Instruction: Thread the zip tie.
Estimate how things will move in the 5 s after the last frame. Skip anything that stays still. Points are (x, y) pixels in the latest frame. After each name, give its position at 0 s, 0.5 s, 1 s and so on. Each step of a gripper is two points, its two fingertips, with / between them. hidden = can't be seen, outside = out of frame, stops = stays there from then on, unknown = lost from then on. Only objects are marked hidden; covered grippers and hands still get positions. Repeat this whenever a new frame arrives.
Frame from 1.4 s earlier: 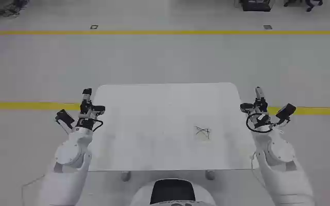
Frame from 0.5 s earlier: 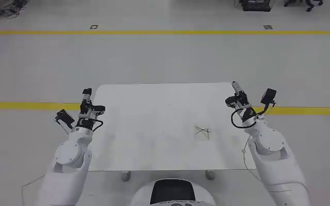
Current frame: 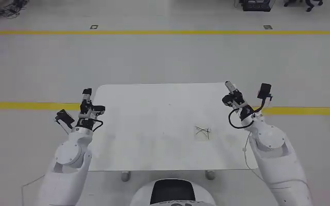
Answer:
robot's right gripper: (227, 82)/(226, 98) (201, 95)/(212, 106) (192, 99)/(210, 103) (186, 108)/(206, 104) (187, 115)/(207, 104) (187, 126)/(205, 111) (191, 132)/(208, 116) (191, 134)/(208, 118) (192, 136)/(209, 121) (193, 137)/(210, 122) (197, 134)/(208, 124)

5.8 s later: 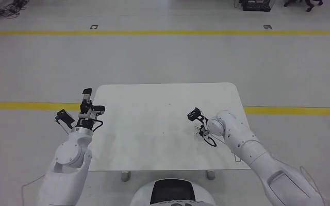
robot's right gripper: (200, 133)/(203, 130) (200, 133)/(203, 130) (201, 132)/(202, 131) (202, 131)/(202, 131) (202, 128)/(202, 128) (203, 130)/(203, 130) (202, 131)/(202, 131) (203, 131)/(203, 131) (204, 132)/(204, 132) (205, 132)/(205, 132) (206, 135)/(207, 135)

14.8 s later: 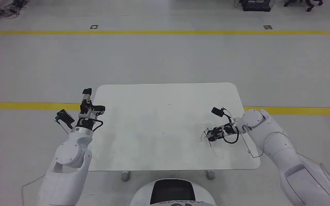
black zip tie: (208, 138) (207, 137) (207, 135) (208, 133) (205, 131) (202, 130) (206, 123) (207, 127) (205, 127) (204, 124) (202, 122)
robot's right gripper: (207, 137)/(207, 137) (206, 137)/(207, 137) (207, 134)/(207, 134) (207, 134)/(207, 134) (203, 128)/(204, 128) (202, 128)/(202, 128) (205, 121)/(205, 121) (206, 125)/(206, 125) (205, 124)/(205, 124) (206, 125)/(206, 125) (203, 118)/(203, 118)

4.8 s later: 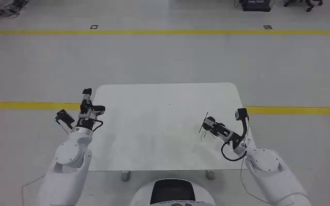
black zip tie: (203, 123) (201, 120) (200, 111) (197, 110) (195, 121) (192, 124) (190, 125) (187, 126) (185, 127) (183, 129) (180, 130)
robot's left gripper: (100, 108)/(88, 90) (100, 108)/(88, 90) (100, 108)/(88, 90) (100, 108)/(88, 90) (129, 131)/(129, 114) (143, 140)/(149, 127) (153, 146)/(162, 134) (161, 144)/(164, 129) (165, 145)/(166, 127) (168, 142)/(168, 125) (170, 140)/(170, 125)
robot's right gripper: (204, 120)/(204, 120) (201, 118)/(201, 118) (201, 108)/(201, 109) (198, 108)/(198, 108) (197, 119)/(197, 119) (194, 122)/(194, 122) (194, 123)/(194, 123) (190, 124)/(190, 124) (186, 126)/(186, 126) (183, 127)/(183, 127) (182, 128)/(182, 128)

